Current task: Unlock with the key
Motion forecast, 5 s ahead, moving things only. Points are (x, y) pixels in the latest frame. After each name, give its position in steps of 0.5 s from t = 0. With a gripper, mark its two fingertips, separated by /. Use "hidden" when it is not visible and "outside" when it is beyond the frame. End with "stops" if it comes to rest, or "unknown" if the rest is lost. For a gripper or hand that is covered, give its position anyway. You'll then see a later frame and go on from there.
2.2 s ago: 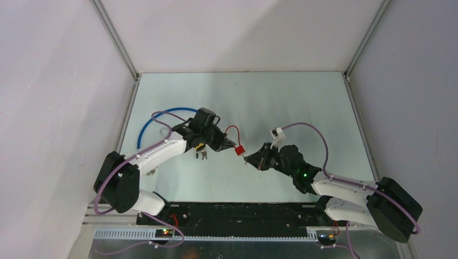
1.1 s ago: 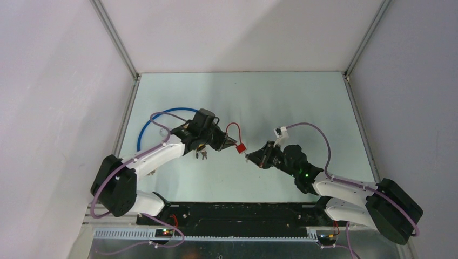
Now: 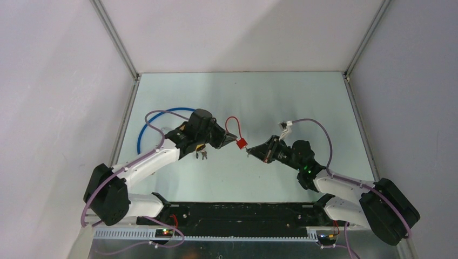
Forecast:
red cable padlock: (237, 134) (236, 133) (236, 130) (235, 125) (233, 114) (225, 119) (226, 124) (227, 126) (227, 125) (226, 125) (223, 128)
small silver keys: (248, 152) (248, 150) (248, 146) (246, 142) (245, 134) (235, 138) (236, 143) (238, 144) (237, 142) stops
robot's left gripper: (236, 138)/(236, 138) (236, 136)/(236, 136) (235, 137)/(235, 137) (235, 130)/(235, 130) (233, 118)/(233, 118) (222, 121)/(222, 121) (225, 129)/(225, 129) stops
robot's right gripper: (248, 149)/(248, 149) (247, 147)/(247, 147) (247, 141)/(247, 141) (245, 138)/(245, 138) (244, 129)/(244, 129) (250, 128)/(249, 127) (244, 144)/(251, 137) (235, 150)/(241, 142) (235, 143)/(238, 138) (235, 139)/(236, 139) (234, 140)/(234, 140)

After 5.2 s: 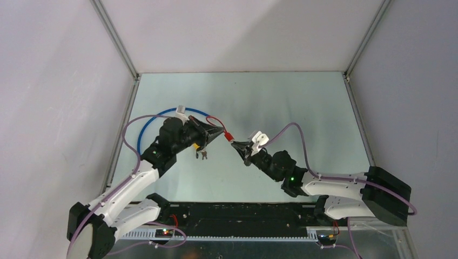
red cable padlock: (222, 129) (224, 126) (227, 121) (229, 119) (225, 124) (225, 125) (226, 126) (223, 123) (219, 118) (221, 115) (224, 113)
small silver keys: (233, 143) (236, 142) (235, 139) (233, 137) (230, 141) (230, 141) (231, 141) (230, 137) (226, 132) (227, 133) (231, 133)
robot's left gripper: (223, 129)/(223, 129) (226, 130)/(226, 130) (230, 143)/(235, 134) (222, 139)/(228, 128) (221, 136)/(227, 125) (225, 139)/(231, 130) (231, 135)/(231, 135) (232, 132)/(233, 131) (224, 123)/(224, 122) (228, 124)/(228, 123) (229, 123)/(229, 122)
robot's right gripper: (233, 142)/(233, 142) (235, 139)/(235, 139) (234, 134)/(234, 134) (232, 135)/(232, 135) (230, 140)/(230, 140) (230, 141)/(230, 141) (229, 142)/(229, 142) (231, 138)/(231, 138) (232, 149)/(241, 138) (239, 137)/(247, 132) (238, 128)/(242, 125)

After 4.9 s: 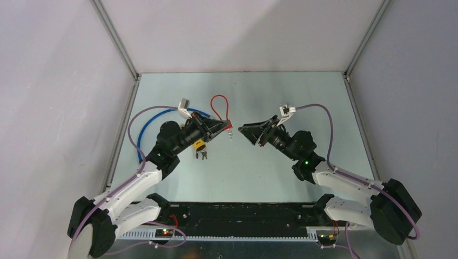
red cable padlock: (223, 114) (225, 110) (226, 111) (226, 110) (225, 109) (224, 108) (221, 106) (218, 107) stops
small silver keys: (230, 134) (232, 132) (233, 133) (232, 132) (232, 131) (233, 129) (231, 127) (228, 126) stops
robot's right gripper: (239, 127)/(243, 125) (234, 129)/(235, 128) (234, 129)/(235, 128) (233, 131)/(234, 131) (232, 130)/(232, 130) (234, 127)/(234, 127) (235, 124)/(235, 124) (235, 129)/(239, 122) (224, 133)/(229, 124) (227, 126)/(229, 122) (226, 124)/(227, 123)

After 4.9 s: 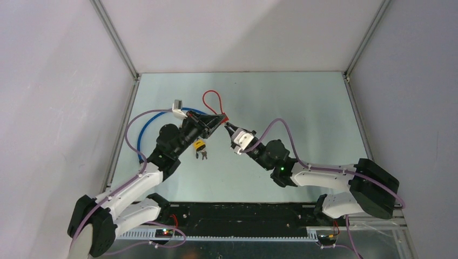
red cable padlock: (217, 107) (214, 108) (212, 111) (215, 117) (218, 120) (223, 121) (225, 121) (226, 120) (229, 117) (227, 121) (225, 124)
small silver keys: (227, 125) (226, 128) (225, 132) (228, 136) (230, 138) (234, 139) (236, 139) (237, 138) (240, 136) (239, 140) (240, 144)
robot's left gripper: (224, 116)/(225, 116) (223, 115)/(223, 115) (222, 119)/(222, 119) (224, 124)/(224, 124) (227, 129)/(227, 128) (232, 129)/(232, 129) (234, 131)/(234, 130) (234, 129)/(234, 129) (222, 128)/(228, 122) (222, 121)/(227, 116) (220, 117)/(220, 117)
robot's right gripper: (226, 124)/(227, 123) (225, 123)/(226, 122) (226, 126)/(226, 125) (250, 121)/(257, 120) (255, 134)/(267, 126) (230, 145)/(243, 129) (227, 137)/(240, 122) (230, 132)/(234, 127) (234, 131)/(239, 125) (232, 134)/(237, 128) (232, 139)/(236, 133)

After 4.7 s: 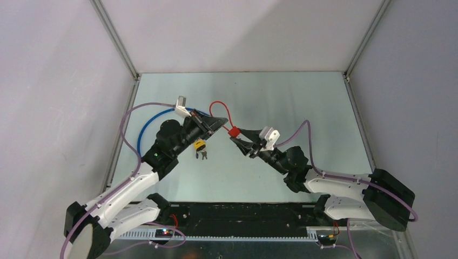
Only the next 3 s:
red cable padlock: (227, 121) (225, 127) (230, 134) (232, 138) (231, 141) stops
small silver keys: (239, 140) (242, 146) (247, 149) (249, 152) (248, 158) stops
robot's left gripper: (226, 119)/(226, 119) (212, 115)/(212, 115) (178, 127)/(193, 117) (134, 140)/(156, 130) (126, 148)/(148, 139) (117, 153)/(138, 143) (111, 155)/(133, 146)
robot's right gripper: (231, 135)/(236, 129) (233, 146)/(237, 140) (240, 154)/(244, 148) (243, 145)/(248, 141) (239, 150)/(254, 143) (283, 125)/(305, 125) (333, 128)/(358, 136)

